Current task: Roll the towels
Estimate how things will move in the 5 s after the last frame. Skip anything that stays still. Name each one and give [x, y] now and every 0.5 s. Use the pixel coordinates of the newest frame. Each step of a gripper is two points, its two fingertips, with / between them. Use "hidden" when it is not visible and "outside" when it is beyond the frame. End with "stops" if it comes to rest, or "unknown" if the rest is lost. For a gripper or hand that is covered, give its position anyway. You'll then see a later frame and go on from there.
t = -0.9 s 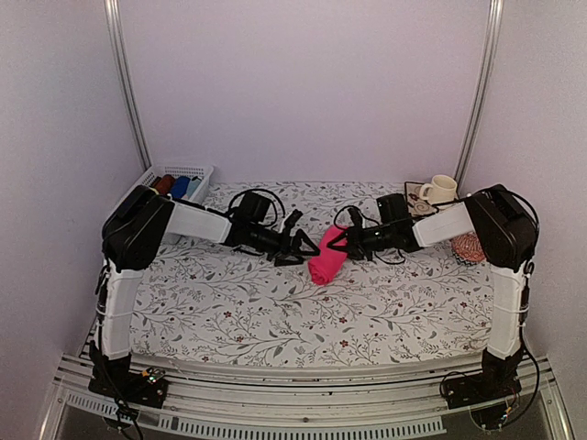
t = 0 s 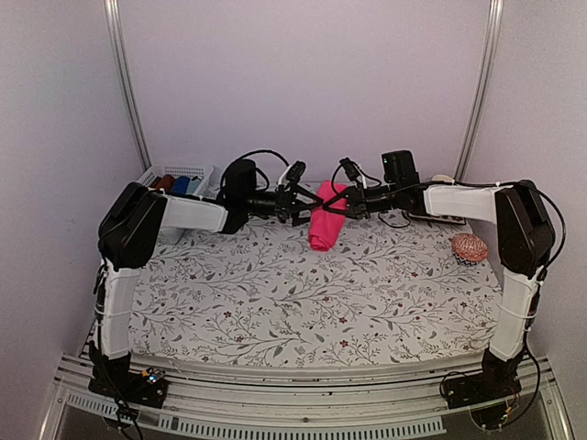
pink rolled towel: [327, 216] [327, 212] [331, 210] [330, 203] [330, 197] [329, 199] [302, 194] [255, 185] [188, 175] [158, 185] [158, 197]
robot's left gripper: [322, 215]/[322, 204] [321, 219]/[326, 210] [314, 214]/[327, 208] [319, 210]/[332, 203] [327, 209]/[333, 201] [330, 208]/[331, 205] [327, 207]/[327, 206] [255, 190]/[257, 189] [186, 179]/[189, 177] [149, 188]/[151, 187] [156, 205]/[158, 203]
robot's right gripper: [325, 208]/[327, 210] [324, 204]/[325, 205] [330, 202]/[333, 204] [329, 196]/[331, 198] [329, 186]/[330, 188] [330, 191]/[331, 192] [328, 186]/[337, 193] [353, 190]/[368, 199] [356, 202]/[374, 208] [362, 212]/[381, 216] [364, 225]/[385, 229]

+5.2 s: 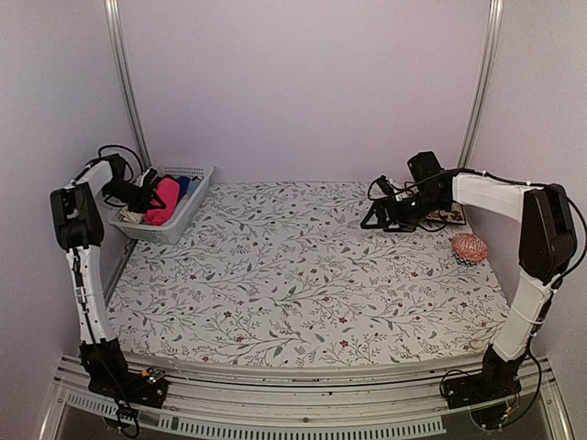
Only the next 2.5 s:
robot's left gripper: [163, 209]/[165, 208] [160, 209]/[168, 206] [152, 207]/[172, 202] [144, 187]/[166, 184] [162, 176]/[187, 176] [178, 218]/[205, 225]
robot's right gripper: [362, 226]/[384, 229] [358, 222]/[379, 225] [354, 224]/[375, 227] [352, 223]/[373, 225] [357, 220]/[381, 219] [393, 201]/[422, 196]

